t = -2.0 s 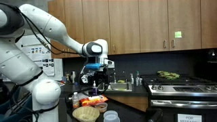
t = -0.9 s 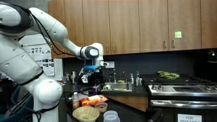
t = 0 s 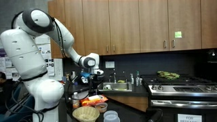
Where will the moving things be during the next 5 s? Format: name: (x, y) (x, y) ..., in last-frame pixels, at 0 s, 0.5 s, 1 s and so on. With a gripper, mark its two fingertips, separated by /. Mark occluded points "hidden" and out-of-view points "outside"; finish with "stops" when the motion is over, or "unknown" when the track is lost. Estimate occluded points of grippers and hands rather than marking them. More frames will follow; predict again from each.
gripper: (94, 93)/(91, 90) (91, 97)/(90, 93) (88, 103)/(89, 98) (88, 105)/(89, 100) (88, 105)/(89, 100) (89, 105)/(90, 101) (90, 106)/(92, 101) (91, 105)/(93, 101) (92, 107)/(93, 102) (92, 108)/(93, 104) (92, 106)/(93, 105)

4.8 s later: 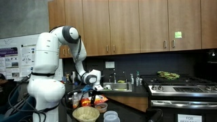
gripper: (92, 107)/(93, 105) (91, 106)/(92, 105) (87, 103)/(88, 103) (85, 102)/(85, 101) (83, 101)/(84, 100) (84, 102)/(84, 101) (86, 102)/(86, 102) (89, 100)/(89, 100) (93, 102)/(92, 102) stops

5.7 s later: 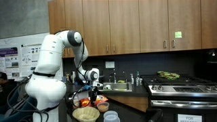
gripper: (93, 105)/(92, 104) (94, 104)/(92, 102) (97, 101)/(94, 99) (100, 102)/(98, 100) (104, 106)/(102, 102) (107, 108)/(105, 104) (107, 111)/(105, 107) (108, 114)/(106, 109) (109, 116)/(108, 111) (110, 116)/(109, 113) (110, 116)/(110, 115)

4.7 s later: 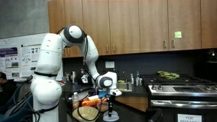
empty translucent plastic tub: (111, 118) (110, 118) (109, 117) (109, 110) (108, 105) (106, 102) (104, 103) (103, 105) stops
gripper: (110, 116)/(110, 114) (110, 116)/(110, 115) (108, 113)/(108, 113) (109, 106)/(109, 106) (107, 99)/(107, 99) (105, 96)/(104, 96) (102, 99)/(102, 99) (101, 101)/(101, 100) stops

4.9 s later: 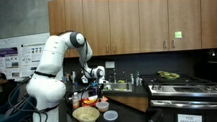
gripper: (100, 102)/(100, 102) (101, 102)/(100, 102) (101, 102)/(100, 102) (101, 102)/(99, 101) (99, 101)/(96, 99) (96, 102)/(93, 99) (94, 104)/(92, 101) (93, 106)/(91, 104) (93, 107)/(91, 105) (93, 109)/(91, 107) (93, 109)/(92, 108)

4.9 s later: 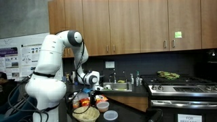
black plastic fork: (94, 107) (94, 106) (95, 100) (90, 97) (85, 95) (82, 96) (83, 101) (84, 106) (85, 112) (85, 115) (85, 115)
gripper: (93, 109)/(92, 108) (92, 107)/(92, 107) (92, 103)/(91, 103) (87, 101)/(87, 101) (82, 97)/(83, 96) (78, 95)/(79, 95) (78, 98)/(79, 97) (79, 102)/(80, 102) (78, 108)/(79, 107) (78, 110)/(83, 109) (82, 109)/(87, 106)

